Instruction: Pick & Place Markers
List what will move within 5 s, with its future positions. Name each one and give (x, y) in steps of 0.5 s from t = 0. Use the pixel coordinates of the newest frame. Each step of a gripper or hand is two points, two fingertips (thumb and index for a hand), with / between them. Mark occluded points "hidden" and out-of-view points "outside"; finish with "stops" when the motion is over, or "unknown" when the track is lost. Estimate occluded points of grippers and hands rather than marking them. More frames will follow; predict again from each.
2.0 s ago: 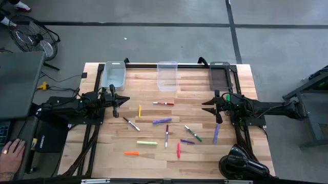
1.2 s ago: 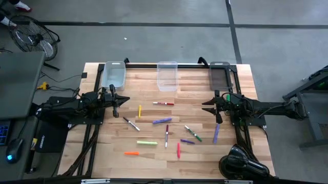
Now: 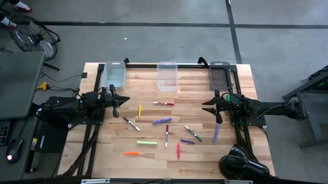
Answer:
robot's right gripper: (202, 109)/(202, 105) (202, 109)/(202, 105) (202, 109)/(202, 105) (202, 109)/(202, 105) (202, 110)/(202, 107) (204, 108)/(205, 105) (199, 102)/(200, 100) (197, 99)/(200, 99) (210, 95)/(213, 94) (215, 99)/(219, 98) (219, 104)/(227, 104)

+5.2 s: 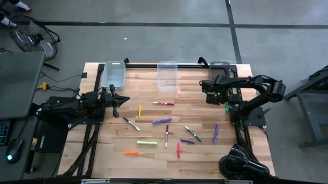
robot's right gripper: (221, 105)/(229, 105) (223, 102)/(231, 103) (224, 103)/(232, 103) (222, 103)/(230, 104) (222, 103)/(229, 104) (222, 101)/(230, 101) (224, 103)/(231, 104) (227, 105)/(228, 105) (230, 105)/(230, 105) (231, 105)/(231, 105) (227, 105)/(227, 105)

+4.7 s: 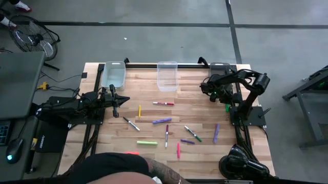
green marker: (228, 103) (220, 99) (220, 100) (220, 101) hidden hidden hidden (223, 104) stops
robot's right gripper: (229, 105)/(229, 105) (225, 106)/(225, 106) (220, 107)/(220, 107) (219, 103)/(219, 103) (219, 110)/(219, 110) (228, 106)/(228, 106) (234, 103)/(234, 103) (237, 102)/(237, 102) (228, 100)/(228, 100) (223, 106)/(223, 106) (219, 102)/(223, 105)

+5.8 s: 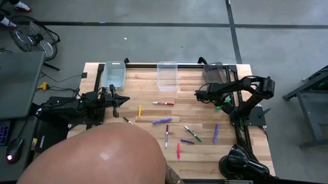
green marker: (223, 104) (220, 104) (217, 104) (211, 105) (206, 104) (203, 91) (201, 76) (208, 68) (211, 68) (213, 73) (214, 76)
human hand: outside outside outside outside outside outside outside outside outside (221, 183)/(228, 182) (214, 182)/(219, 181)
robot's right gripper: (218, 104)/(224, 108) (218, 105)/(220, 106) (216, 106)/(218, 107) (209, 108)/(210, 109) (203, 108)/(205, 108) (200, 98)/(201, 98) (199, 81)/(201, 81) (205, 71)/(207, 71) (211, 71)/(213, 71) (212, 78)/(214, 78) (213, 81)/(215, 80)

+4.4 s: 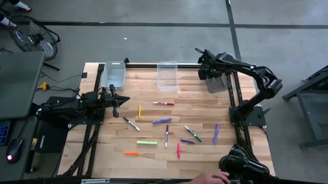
green marker: (212, 72) (214, 76) (214, 77) (213, 79) (212, 81) (211, 82) (208, 82) (208, 82) hidden hidden (208, 82)
human hand: (222, 183)/(230, 182) (214, 182)/(220, 181) (212, 181)/(217, 181) (212, 182)/(218, 182) (213, 182)/(219, 182) (216, 183)/(223, 182) (222, 183)/(229, 182) outside outside outside outside
robot's right gripper: (211, 77)/(213, 77) (213, 81)/(215, 80) (213, 82)/(215, 81) (212, 86)/(214, 85) (211, 86)/(214, 85) (210, 85)/(215, 83) (212, 82)/(217, 81) (210, 80)/(215, 79) (203, 91)/(206, 89) (207, 108)/(210, 106) (213, 122)/(217, 120)

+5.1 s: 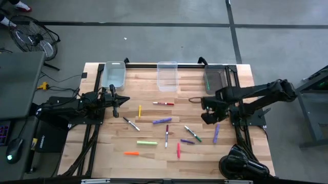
light purple marker: (216, 133) (216, 133) (216, 133) (216, 133) (216, 133) (215, 133) (213, 132) (208, 128) (203, 119) (199, 103) (195, 88)
robot's right gripper: (214, 125)/(218, 123) (215, 128)/(221, 127) (212, 132)/(219, 132) (213, 135)/(220, 135) (211, 137)/(218, 138) (212, 137)/(216, 137) (212, 137)/(215, 137) (208, 135)/(210, 135) (197, 129)/(199, 129) (186, 116)/(188, 116) (184, 101)/(185, 100)

